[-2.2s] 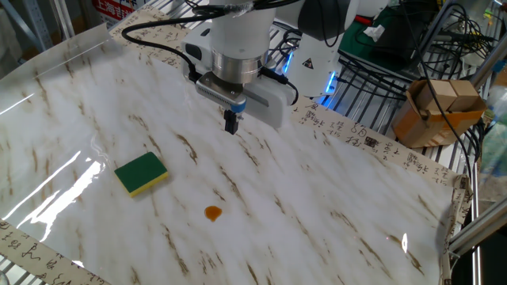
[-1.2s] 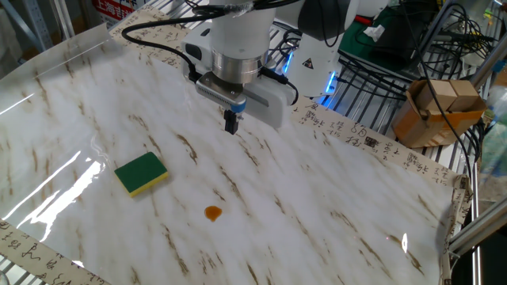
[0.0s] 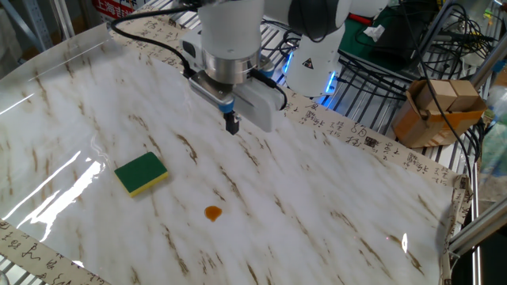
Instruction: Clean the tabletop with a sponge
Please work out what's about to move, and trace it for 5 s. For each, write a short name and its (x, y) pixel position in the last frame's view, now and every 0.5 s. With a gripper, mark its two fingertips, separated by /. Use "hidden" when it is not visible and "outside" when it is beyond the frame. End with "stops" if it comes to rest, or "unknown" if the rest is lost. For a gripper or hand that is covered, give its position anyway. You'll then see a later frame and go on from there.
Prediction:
gripper: (232, 131)/(232, 131) (223, 131)/(223, 131) (220, 131)/(220, 131) (219, 130)/(219, 130) (219, 130)/(219, 130) (219, 130)/(219, 130) (219, 130)/(219, 130) (217, 131)/(217, 131) (195, 142)/(195, 142) (179, 158)/(179, 158) (158, 172)/(158, 172)

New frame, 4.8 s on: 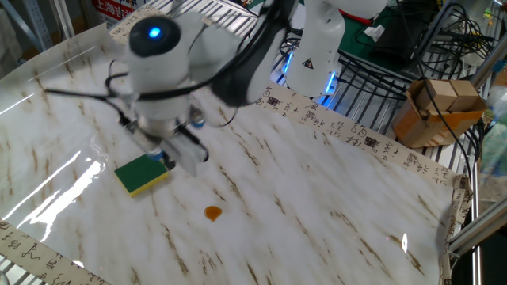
gripper: (175, 162)/(175, 162) (153, 175)/(153, 175) (152, 176)/(152, 176) (152, 176)/(152, 176) (153, 175)/(153, 175) (154, 174)/(154, 174) (152, 171)/(152, 171) (149, 168)/(149, 168) (138, 169)/(138, 169) stops

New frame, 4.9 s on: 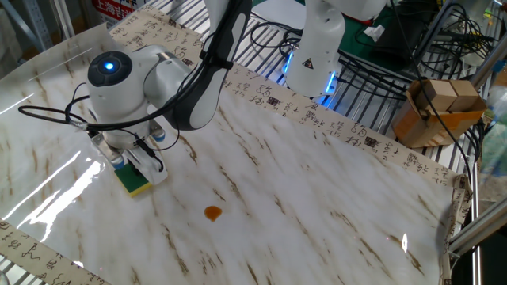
gripper: (139, 172)/(139, 172) (139, 172)/(139, 172) (139, 172)/(139, 172) (139, 172)/(139, 172) (130, 164)/(150, 187) stops

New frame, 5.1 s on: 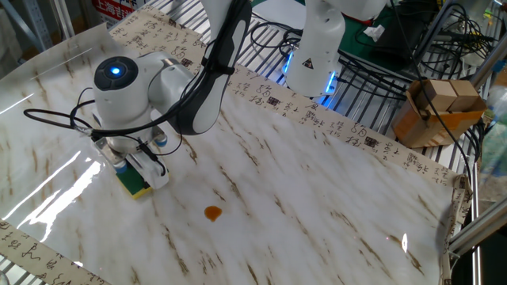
green and yellow sponge: (143, 176) (143, 176) (147, 175) (158, 175) (170, 180) (178, 182) (185, 185) stops
gripper: (130, 166)/(150, 188) (133, 169)/(147, 185) (137, 168)/(151, 184) (150, 168)/(163, 184) (159, 171)/(172, 188) (169, 174)/(180, 192) (178, 178)/(189, 196) (181, 176)/(192, 194) stops

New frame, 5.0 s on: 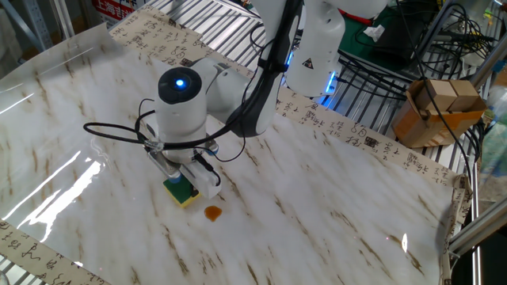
green and yellow sponge: (189, 185) (194, 185) (200, 188) (204, 192) (208, 195) (214, 200) (218, 205) (219, 209) (219, 212) (226, 217) (238, 222)
gripper: (178, 177)/(193, 193) (181, 177)/(196, 193) (189, 180)/(204, 196) (193, 184)/(207, 200) (198, 189)/(212, 206) (203, 193)/(216, 211) (208, 195)/(221, 213) (209, 196)/(221, 214) (209, 201)/(222, 220) (216, 209)/(228, 229) (228, 214)/(238, 234)

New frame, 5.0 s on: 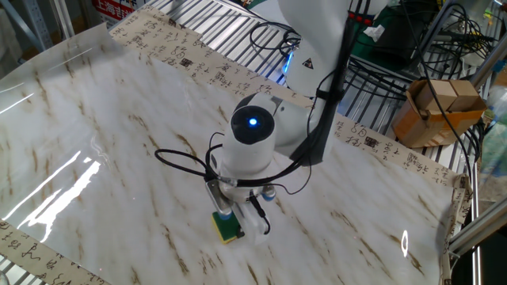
green and yellow sponge: (238, 222) (242, 225) (239, 229) (238, 231) (236, 229) (229, 223) (214, 208) (209, 200) (208, 202) (209, 210) (208, 215)
gripper: (229, 214)/(240, 234) (232, 215)/(243, 237) (230, 220)/(240, 241) (228, 223)/(238, 245) (226, 220)/(237, 241) (218, 214)/(229, 234) (202, 199)/(215, 219) (200, 189)/(213, 208) (199, 192)/(212, 212) (199, 199)/(212, 218) (197, 206)/(210, 226)

